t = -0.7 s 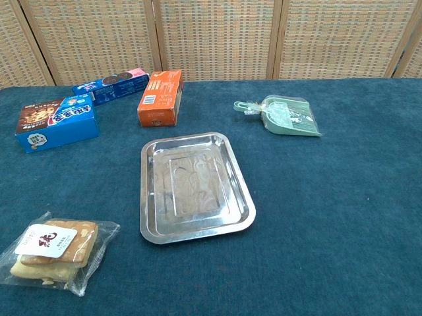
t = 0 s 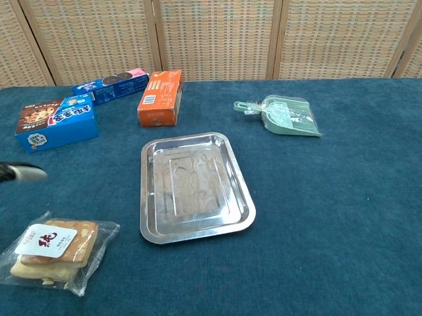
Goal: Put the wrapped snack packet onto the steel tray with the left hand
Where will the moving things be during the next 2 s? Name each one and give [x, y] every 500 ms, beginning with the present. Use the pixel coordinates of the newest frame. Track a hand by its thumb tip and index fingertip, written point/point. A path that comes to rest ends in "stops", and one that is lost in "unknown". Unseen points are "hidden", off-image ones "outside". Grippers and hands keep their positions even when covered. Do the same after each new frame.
clear-wrapped cake packet: [57, 253] [55, 245] [76, 185] [161, 161] [192, 170]
left robot hand: [0, 257]/[47, 175] [52, 281]/[104, 225] [82, 208]/[118, 163] [176, 179]/[194, 133] [194, 172]/[221, 105]

